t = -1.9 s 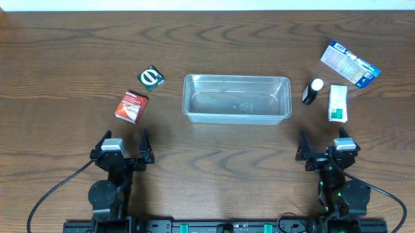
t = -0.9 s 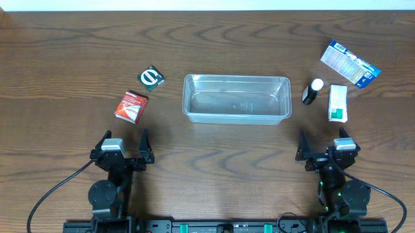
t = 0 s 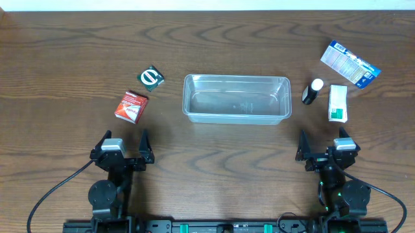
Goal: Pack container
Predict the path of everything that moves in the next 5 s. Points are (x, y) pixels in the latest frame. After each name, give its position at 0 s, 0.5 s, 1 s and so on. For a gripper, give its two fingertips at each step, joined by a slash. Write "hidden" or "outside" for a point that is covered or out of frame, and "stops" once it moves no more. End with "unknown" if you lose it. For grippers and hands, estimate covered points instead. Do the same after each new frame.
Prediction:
blue and white fever patch box: (351, 64) (351, 64) (351, 64) (351, 64) (351, 64) (351, 64) (351, 63) (351, 61) (350, 51) (320, 28) (255, 71)
right gripper: (302, 129)/(342, 127) (302, 126)/(344, 119) (313, 76)/(361, 70) (338, 61)/(378, 60) (350, 61)/(383, 61) (343, 69)/(371, 67) (347, 69)/(367, 67) (349, 70)/(361, 67) (348, 64)/(359, 61) (325, 49)/(335, 42) (267, 82)/(272, 72)

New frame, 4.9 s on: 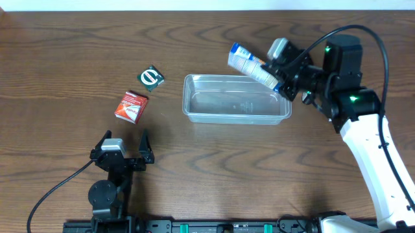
blue and white fever patch box: (255, 69) (254, 79) (250, 88) (248, 94) (246, 97) (246, 94) (248, 91) stops
right gripper: (267, 80)/(273, 71) (264, 87)/(268, 78) (259, 94)/(262, 85) (257, 99)/(258, 90) (254, 100)/(256, 92) (252, 101)/(254, 88) (250, 103)/(254, 82) (251, 102)/(259, 78) (240, 101)/(258, 79) (233, 95)/(258, 78) (240, 85)/(268, 77)

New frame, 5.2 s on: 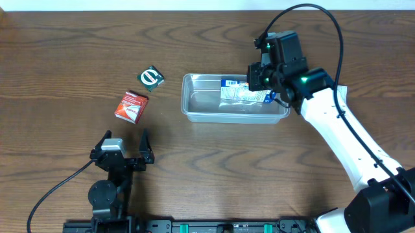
blue and white fever patch box: (248, 91) (248, 91) (248, 91) (248, 97) (247, 102) stops
right gripper: (250, 82)/(278, 78) (243, 87)/(269, 83) (244, 85)/(268, 83) (245, 89)/(268, 87) (243, 92)/(269, 89) (253, 90)/(283, 87) (275, 86)/(308, 85) (333, 82)/(364, 87) (333, 91)/(361, 98) (325, 103)/(352, 109) (322, 111)/(348, 115)

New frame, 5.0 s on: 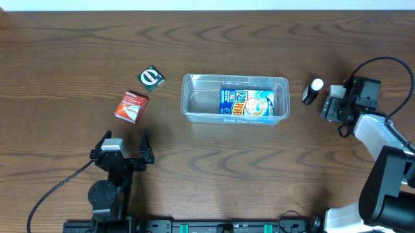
white and green packet: (338, 104) (338, 104) (338, 105) (344, 99) (342, 85) (307, 74) (269, 79) (251, 87) (246, 98) stops
right gripper: (322, 111)/(348, 115) (324, 111)/(346, 115) (326, 113)/(344, 116) (331, 109)/(350, 113) (330, 98)/(351, 100) (301, 87)/(321, 83) (268, 91)/(282, 82) (253, 98)/(264, 84) (251, 107)/(258, 89) (261, 101)/(278, 81) (291, 101)/(321, 89)

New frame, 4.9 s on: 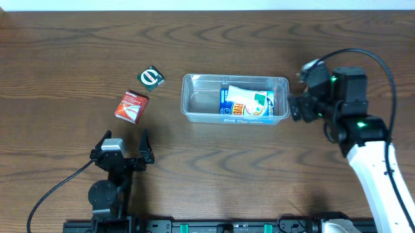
dark bottle with white cap: hidden (312, 92) (312, 92) (312, 92) (313, 92) (313, 92) (299, 89) (274, 82) (250, 75) (236, 81) (224, 91)
right gripper: (290, 104)/(319, 91) (294, 90)/(329, 85) (304, 89)/(334, 89) (309, 89)/(330, 91) (310, 88)/(325, 93) (311, 88)/(323, 93) (297, 86)/(308, 87) (273, 84)/(283, 78) (250, 81)/(258, 68) (234, 86)/(244, 76) (220, 94)/(232, 88)

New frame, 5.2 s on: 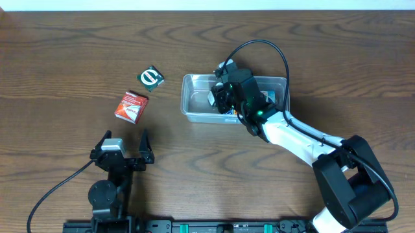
left gripper: (108, 131)/(145, 129) (108, 131)/(145, 129) (108, 131)/(145, 129) (108, 131)/(145, 129) (108, 131)/(145, 129) (108, 131)/(145, 129) (108, 131)/(145, 129) (108, 131)/(145, 129) (109, 131)/(146, 129) (112, 132)/(148, 130) (107, 123)/(145, 123)
right gripper: (215, 97)/(228, 93) (216, 95)/(228, 93) (213, 95)/(226, 93) (210, 96)/(223, 93) (211, 96)/(224, 94) (214, 96)/(227, 94) (213, 94)/(232, 92) (243, 75)/(270, 77) (291, 62)/(322, 71) (329, 85)/(356, 98) (337, 90)/(363, 104)

